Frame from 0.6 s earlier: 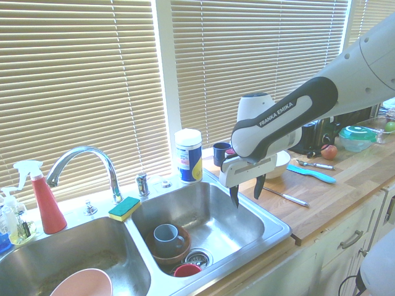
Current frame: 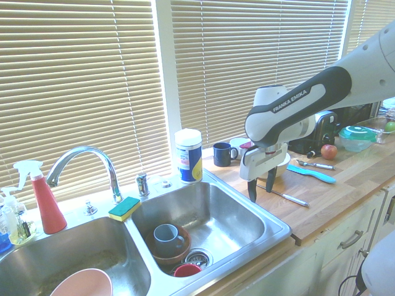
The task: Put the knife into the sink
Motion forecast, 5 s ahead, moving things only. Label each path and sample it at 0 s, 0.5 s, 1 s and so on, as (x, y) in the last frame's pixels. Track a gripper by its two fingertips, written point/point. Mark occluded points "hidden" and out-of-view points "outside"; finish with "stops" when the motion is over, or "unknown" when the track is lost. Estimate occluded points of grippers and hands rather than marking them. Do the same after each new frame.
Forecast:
silver metal knife: (284, 195) (284, 195) (284, 195) (284, 195) (284, 195) (283, 195) (277, 190) (258, 178) (230, 204) (207, 227) (199, 237)
Franka robot gripper: (254, 202)/(268, 192) (274, 205)/(287, 194) (295, 207)/(305, 195) (291, 208)/(301, 197) (291, 206)/(298, 198) (292, 204)/(295, 200) (287, 197)/(290, 194) (267, 186)/(270, 183) (236, 212)/(240, 209) (210, 235)/(214, 232) (202, 245)/(206, 242)

